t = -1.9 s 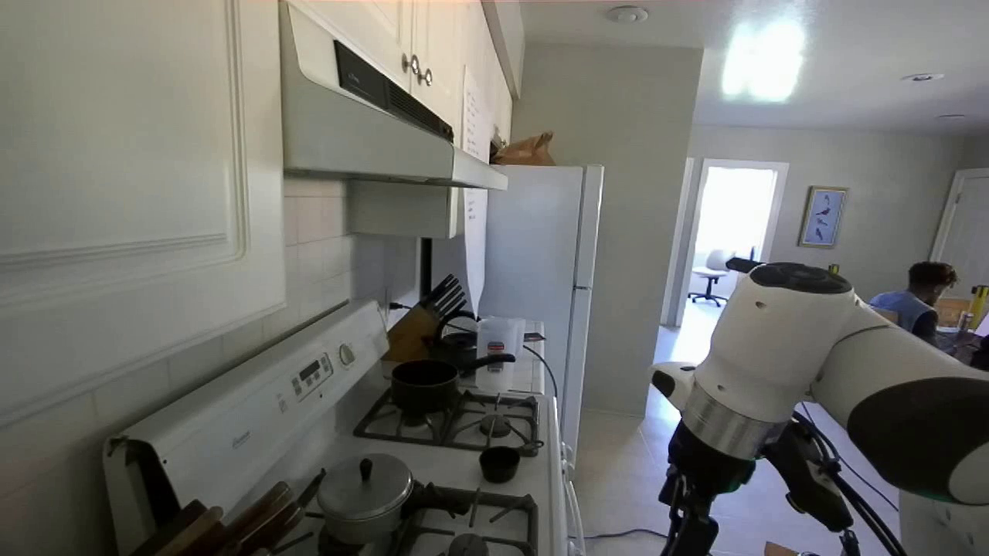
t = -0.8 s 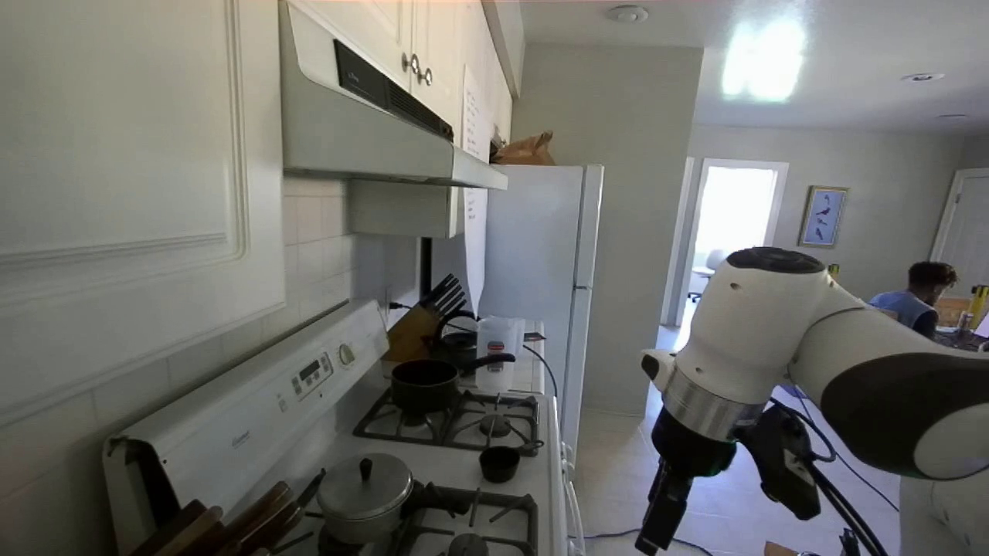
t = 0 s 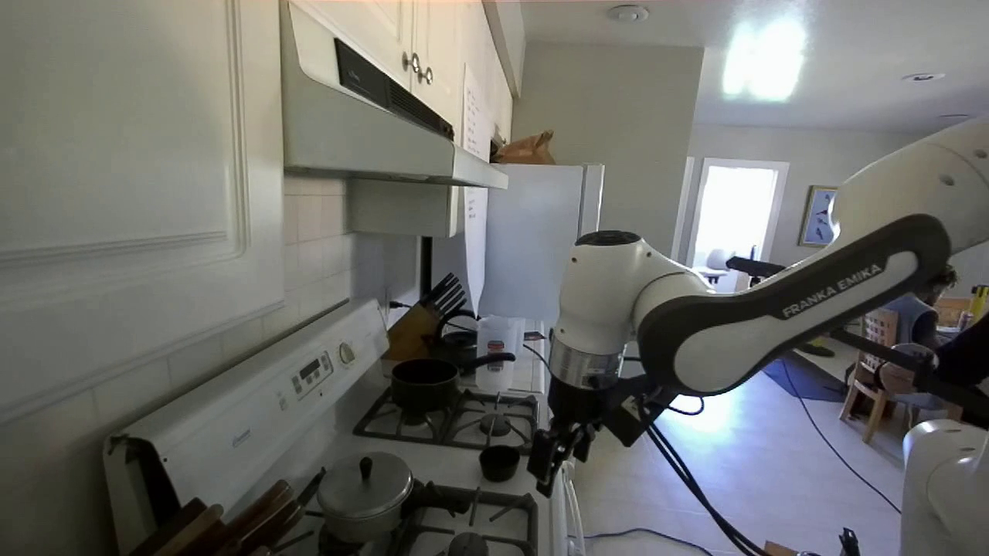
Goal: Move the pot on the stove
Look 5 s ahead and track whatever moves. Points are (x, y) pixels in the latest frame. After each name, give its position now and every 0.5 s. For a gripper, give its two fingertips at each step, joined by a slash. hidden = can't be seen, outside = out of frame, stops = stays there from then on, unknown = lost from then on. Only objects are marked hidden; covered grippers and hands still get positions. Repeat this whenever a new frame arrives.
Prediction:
gripper: (578, 458)/(544, 489) (532, 457)/(502, 487) (524, 459)/(493, 489) (491, 470)/(464, 501) (463, 465)/(450, 500) (463, 476)/(449, 510) (463, 486)/(444, 518) (453, 503)/(437, 529) (442, 518)/(435, 527) (434, 523)/(431, 526) (433, 523)/(424, 533)

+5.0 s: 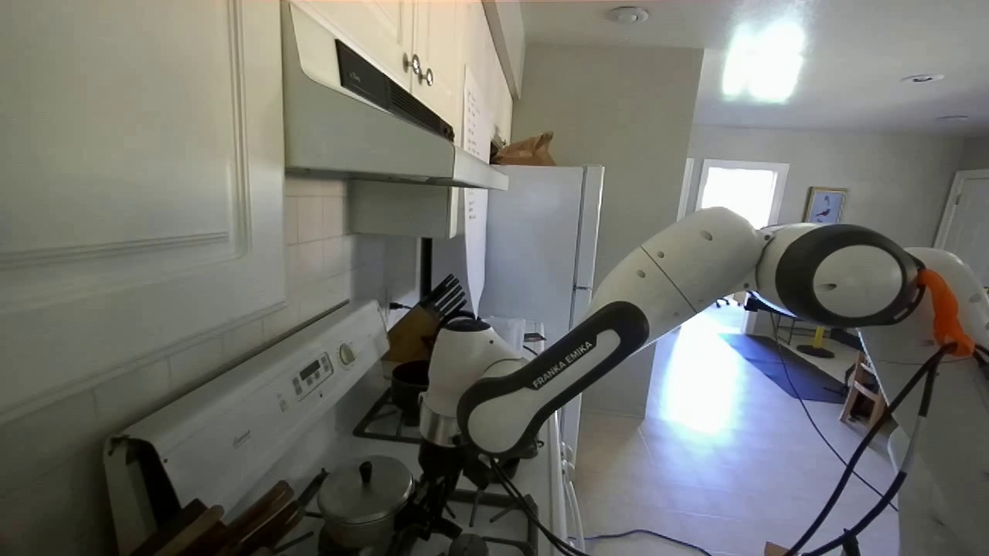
gripper: (433, 523)/(424, 533) (442, 511)/(417, 538) (472, 482)/(435, 500) (498, 457)/(457, 460) (480, 475)/(437, 466) (505, 490)/(471, 481) (495, 488)/(461, 477) (479, 512)/(448, 493) (473, 527)/(447, 507) (459, 528)/(432, 507) (446, 539)/(419, 518)

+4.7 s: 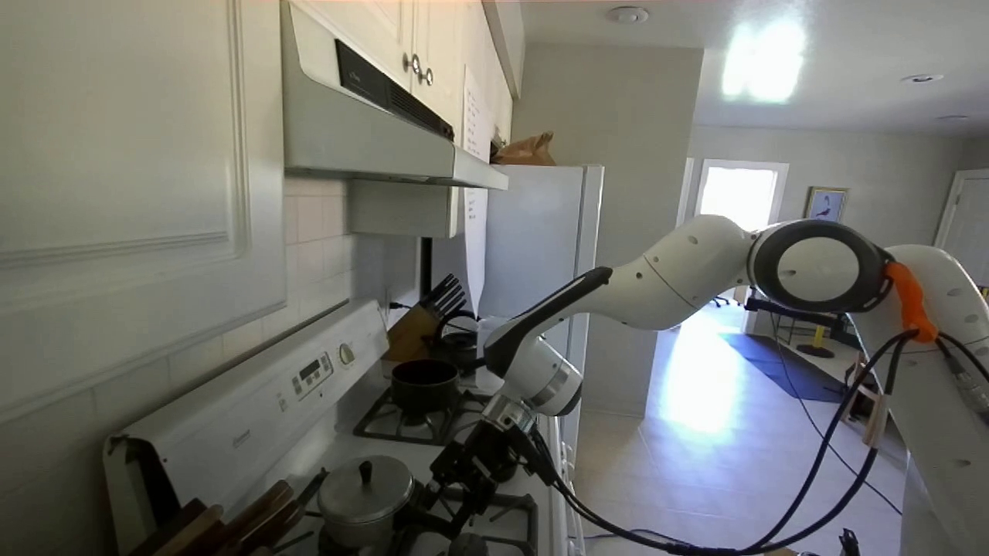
silver lidded pot: (372, 505) (371, 505) (370, 505) (369, 504) (363, 500) (355, 490) (351, 479) (366, 462) (394, 441) (429, 424) (436, 422)
gripper: (455, 531)/(428, 510) (439, 539)/(415, 521) (424, 536)/(414, 529) (420, 535)/(413, 530) (408, 529)/(402, 523) (396, 506)/(391, 500) (391, 498)/(386, 491) (398, 482)/(394, 474) (420, 466)/(417, 457) (456, 450)/(454, 441) (461, 448)/(459, 439)

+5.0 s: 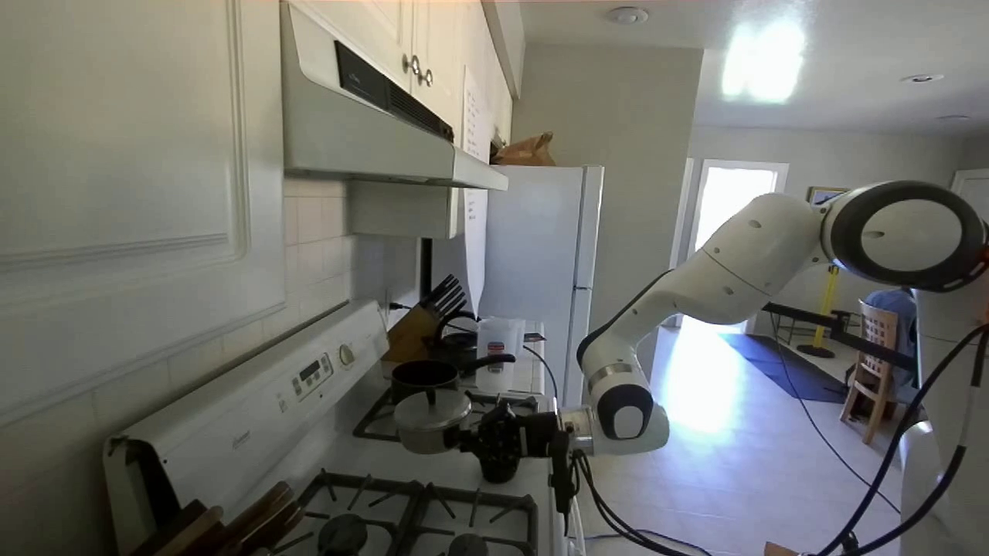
silver lidded pot: (436, 422) (471, 394) (494, 394) (516, 397) (517, 392) (507, 393) (495, 398) (500, 400) (503, 409) stops
gripper: (461, 448)/(459, 439) (487, 417)/(486, 409) (523, 423)/(522, 414) (531, 421)/(531, 413) (534, 409)/(534, 402) (515, 414)/(514, 407) (503, 419)/(502, 412) (506, 421)/(505, 414) (509, 435)/(508, 418) (520, 431)/(520, 399) (524, 427)/(522, 404)

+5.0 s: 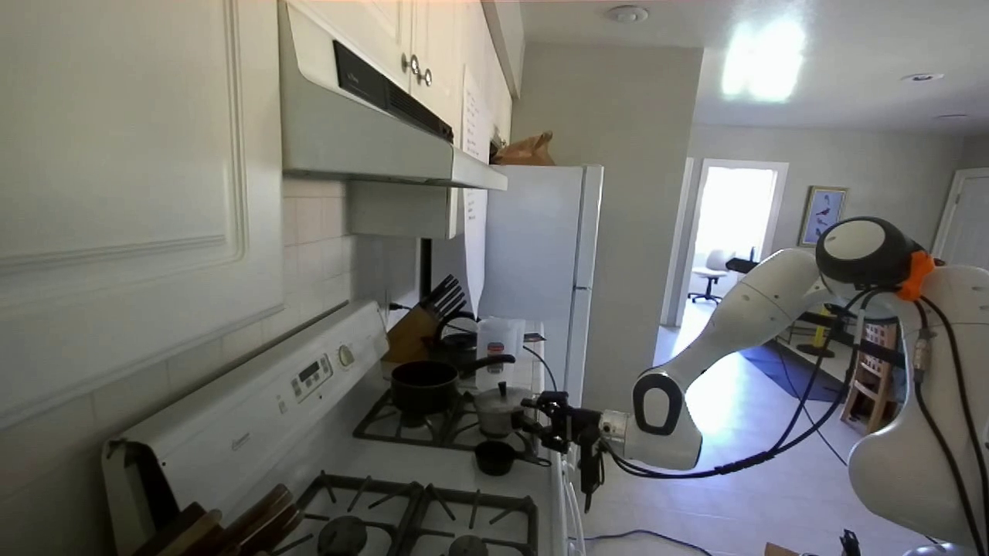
gripper: (524, 427)/(522, 404) (519, 431)/(519, 423) (507, 433)/(506, 427) (506, 418)/(506, 411) (509, 419)/(509, 412) (514, 419)/(514, 412) (521, 420)/(521, 413) (513, 418)/(513, 411) (513, 418)/(513, 411) (516, 426)/(518, 400) (528, 429)/(530, 394)

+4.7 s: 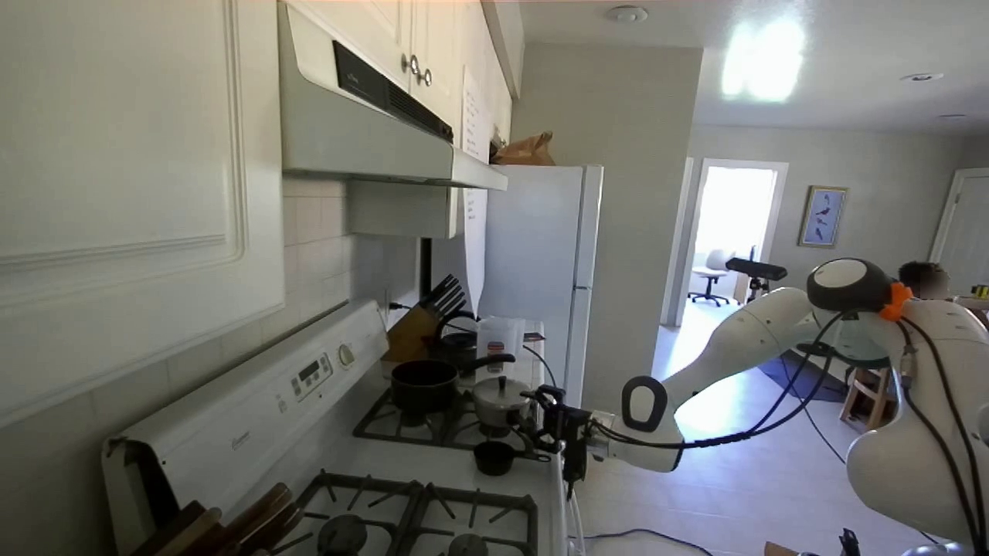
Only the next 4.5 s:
gripper: (519, 428)/(521, 397) (538, 430)/(539, 394) (556, 422)/(552, 388) (543, 404)/(528, 375) (545, 372)/(523, 352) (574, 377)/(546, 373) (581, 390)/(554, 393) (579, 389)/(557, 399) (589, 376)/(580, 395) (573, 383)/(571, 408)

